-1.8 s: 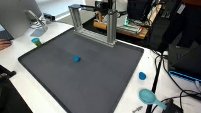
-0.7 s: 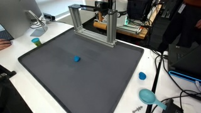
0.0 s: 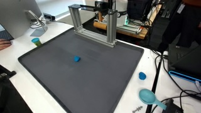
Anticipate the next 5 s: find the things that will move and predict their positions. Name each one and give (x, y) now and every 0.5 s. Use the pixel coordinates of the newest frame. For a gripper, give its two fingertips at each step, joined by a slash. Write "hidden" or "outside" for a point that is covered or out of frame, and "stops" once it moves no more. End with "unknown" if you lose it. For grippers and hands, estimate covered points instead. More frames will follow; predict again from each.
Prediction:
gripper: outside outside/(101, 2) (92, 1)/(102, 3) (95, 3)/(105, 5) (95, 5)/(106, 7) (95, 6)/(104, 7) (95, 5)/(103, 7) (96, 6)/(102, 7) (95, 4)/(104, 6) (95, 4)/(103, 6) (93, 2)/(102, 5)

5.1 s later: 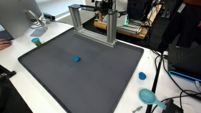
gripper: (93, 2)/(102, 5) (93, 2)/(102, 5) (93, 2)/(102, 5) (94, 3)/(103, 5) (95, 3)/(103, 5) (95, 2)/(102, 4) (97, 3)/(103, 5) (97, 4)/(104, 5) (97, 4)/(104, 5) (97, 6)/(104, 7) (97, 8)/(102, 9)

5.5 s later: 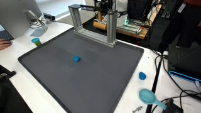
wooden roller: (100, 21) (100, 21) (100, 21) (100, 21) (88, 20) (78, 27) (70, 34) (73, 42) (75, 48) (75, 51) (75, 52)
gripper: (96, 7)/(102, 8) (96, 6)/(102, 8) (97, 7)/(102, 8) (97, 6)/(102, 7) (86, 0)/(92, 2) (68, 6)/(73, 8) (66, 16)/(70, 18) (69, 26)/(74, 28) (70, 33)/(75, 35) (71, 37)/(75, 39) (71, 38)/(75, 40)

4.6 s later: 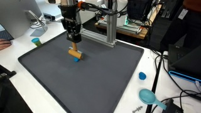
wooden roller: (75, 51) (75, 52) (74, 54) (74, 54) (74, 54) (74, 55) (74, 55) (74, 56) (73, 56) (72, 56) (68, 61)
gripper: (71, 37)/(76, 39) (71, 38)/(75, 40) (69, 40)/(74, 42) (69, 40)/(74, 43) (69, 40)/(74, 43) (68, 41)/(73, 44) (67, 42)/(72, 45) (67, 43)/(72, 45) (65, 43)/(70, 45) (65, 44)/(70, 45) (62, 48)/(67, 50)

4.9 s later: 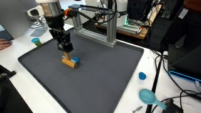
wooden roller: (69, 61) (66, 65) (66, 66) (70, 62) (73, 58) (75, 56) (75, 56) (76, 56) (76, 55) (75, 56) (72, 58)
gripper: (62, 46)/(67, 48) (59, 51)/(64, 53) (60, 49)/(66, 51) (66, 41)/(71, 43) (68, 43)/(73, 45) (69, 43)/(73, 45) (68, 43)/(72, 45) (67, 43)/(72, 45) (67, 43)/(71, 45) (68, 42)/(72, 45) (63, 44)/(68, 47)

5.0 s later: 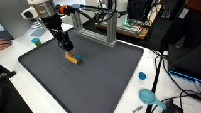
wooden roller: (72, 58) (81, 46) (89, 35) (88, 37) (85, 43) (82, 46) (76, 44) (71, 45) (70, 47) (73, 50) (75, 52)
gripper: (63, 44)/(68, 47) (76, 31)/(84, 31) (78, 24)/(85, 22) (79, 29)/(86, 25) (76, 33)/(82, 29) (73, 36)/(79, 32) (64, 28)/(70, 24) (60, 28)/(66, 25) (60, 35)/(66, 32) (66, 39)/(70, 36) (66, 42)/(71, 39)

